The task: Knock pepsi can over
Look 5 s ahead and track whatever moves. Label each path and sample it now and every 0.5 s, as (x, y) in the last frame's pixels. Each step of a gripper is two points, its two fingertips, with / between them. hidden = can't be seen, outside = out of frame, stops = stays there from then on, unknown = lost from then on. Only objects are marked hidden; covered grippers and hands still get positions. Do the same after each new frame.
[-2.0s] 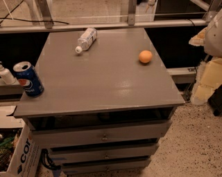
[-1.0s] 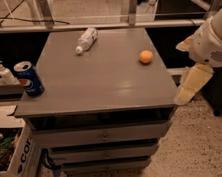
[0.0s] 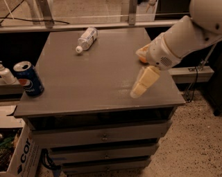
robot gripper: (134, 96)/(137, 53) (119, 97)/(124, 56) (112, 99)/(117, 58) (108, 99)/(113, 58) (94, 97)/(101, 57) (78, 94)/(88, 56) (57, 89)/(72, 53) (55, 89)/(69, 53) (45, 93)/(59, 58) (31, 99)/(46, 65) (17, 106)/(32, 73)

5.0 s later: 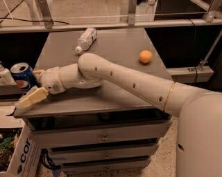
blue pepsi can: (26, 80) (24, 81) (31, 72) (40, 63) (46, 59) (51, 57) (55, 59) (55, 59) (69, 59) (80, 63) (87, 66)
robot gripper: (17, 106)/(32, 73) (14, 97)/(25, 75) (24, 89)/(32, 68) (37, 80)/(42, 60) (45, 75)/(49, 56) (53, 73)/(56, 54) (60, 75)/(62, 56) (59, 75)/(62, 56) (77, 73)/(76, 55) (88, 76)/(86, 58) (95, 80)/(93, 61)

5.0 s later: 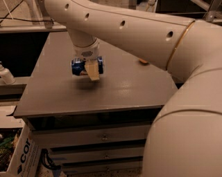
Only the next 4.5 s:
blue pepsi can: (87, 66) (89, 68) (90, 70) (90, 71) (89, 73) (88, 74) stops
robot gripper: (95, 80)/(93, 61) (96, 82)/(94, 63) (96, 83)/(95, 64) (97, 85)/(95, 63) (98, 86)/(95, 56) (99, 88)/(96, 49) (104, 85)/(100, 40) (107, 83)/(104, 36) (108, 82)/(105, 36) (109, 82)/(105, 37)

